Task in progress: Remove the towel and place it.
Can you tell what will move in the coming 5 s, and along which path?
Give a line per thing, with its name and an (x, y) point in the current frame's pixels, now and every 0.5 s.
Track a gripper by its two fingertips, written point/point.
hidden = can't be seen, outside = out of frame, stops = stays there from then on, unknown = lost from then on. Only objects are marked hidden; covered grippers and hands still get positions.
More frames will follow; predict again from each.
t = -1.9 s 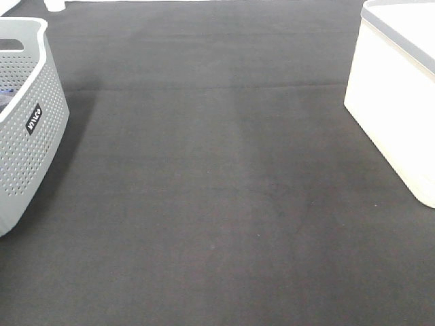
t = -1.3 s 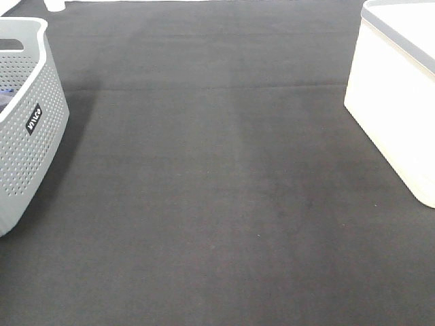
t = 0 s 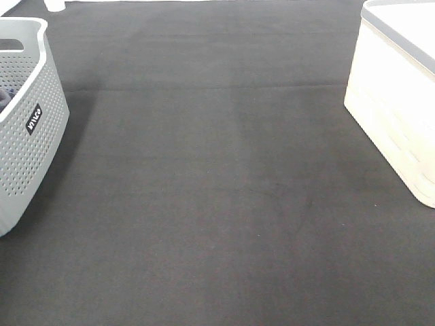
grey towel: (3, 99) (5, 99) (37, 59) (99, 33) (169, 56) (239, 80) (268, 88) (275, 95) (262, 86) (263, 93) (247, 84)
right gripper: outside outside outside outside outside (325, 42)/(333, 27) (318, 43)/(326, 29) (251, 98)/(255, 91) (229, 98)/(231, 93) (225, 118)/(228, 113) (243, 146)/(244, 138)

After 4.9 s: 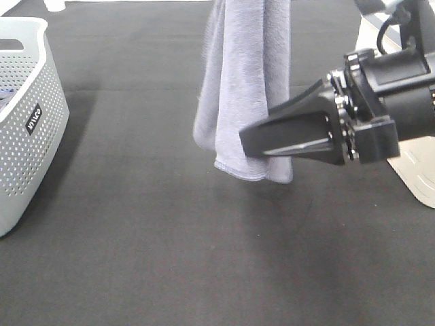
grey towel: (247, 85) (246, 83) (254, 115) (257, 87) (233, 63) (209, 39) (211, 90) (207, 120) (208, 152) (205, 173) (204, 180)
left gripper: outside outside outside outside outside outside (119, 109)/(124, 112) (121, 148)/(126, 151) (107, 199)/(112, 202) (95, 234)/(100, 236) (88, 245)/(93, 248)
right gripper: (242, 145)/(243, 137) (252, 151)/(253, 145) (316, 146)/(314, 139) (369, 46)/(367, 39) outside outside (295, 88)/(299, 89) (293, 114)/(298, 115) (310, 173)/(315, 174) (315, 207)/(321, 209) (315, 221)/(321, 223)

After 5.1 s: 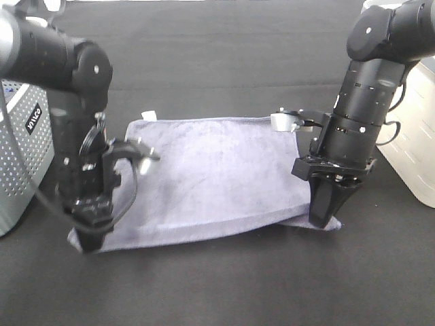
grey towel: (204, 182) (201, 194) (200, 197) (200, 197) (200, 197) (199, 199) (198, 200) (198, 200) (198, 200) (199, 202) (200, 204)
left gripper: (86, 249)/(91, 251) (72, 255)/(76, 258) (73, 262)/(79, 264) (84, 264)/(90, 268) (91, 272)/(97, 275) (100, 292)/(106, 295) (94, 258)/(101, 261) (72, 208)/(78, 211) (60, 184)/(66, 187) stops
right gripper: (315, 225)/(321, 227) (324, 238)/(337, 236) (315, 242)/(344, 237) (302, 232)/(335, 232) (306, 196)/(339, 197) (319, 155)/(356, 156) (326, 151)/(365, 151) (298, 177)/(327, 176) (276, 210)/(294, 208) (288, 243)/(302, 242) (307, 272)/(322, 274)

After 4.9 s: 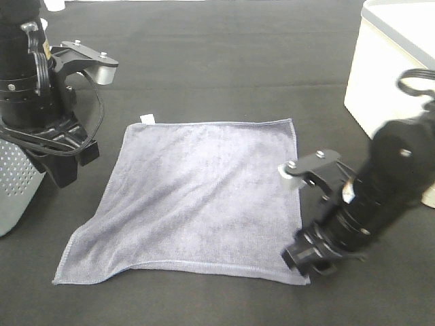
left gripper: (59, 183)/(65, 186) (59, 184)/(65, 186) (60, 185)/(66, 187) (60, 185)/(66, 187) (60, 185)/(66, 187) (50, 175)/(74, 185) (25, 128)/(73, 144) (7, 84)/(61, 95) outside outside outside
right gripper: (304, 272)/(316, 272) (313, 273)/(342, 279) (292, 275)/(307, 274) (296, 283)/(316, 285) (300, 290)/(325, 295) (312, 285)/(342, 284) (325, 221)/(377, 210) (359, 136)/(417, 120) (412, 112)/(434, 102) outside outside

